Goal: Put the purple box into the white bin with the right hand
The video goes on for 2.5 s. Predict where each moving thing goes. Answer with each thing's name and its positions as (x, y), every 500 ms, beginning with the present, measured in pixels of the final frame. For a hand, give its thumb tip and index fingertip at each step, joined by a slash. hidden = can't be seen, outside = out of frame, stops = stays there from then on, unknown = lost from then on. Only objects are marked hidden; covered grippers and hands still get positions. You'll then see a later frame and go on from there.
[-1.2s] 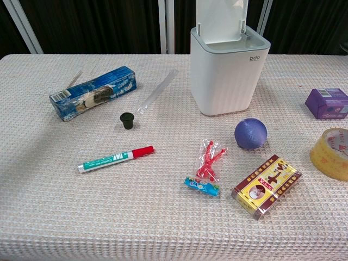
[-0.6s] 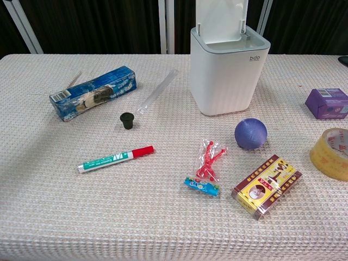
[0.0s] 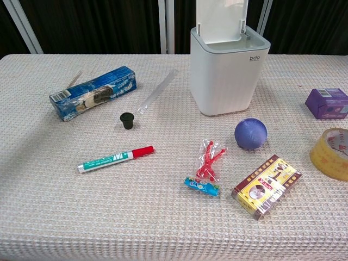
purple box: (328, 103) (328, 103) (328, 99) (326, 56) (297, 7) (252, 27)
right robot hand: outside (347, 110)/(327, 76) (333, 110)/(315, 81) (330, 61)/(315, 46) (299, 11)/(285, 1) (257, 30)/(257, 1)

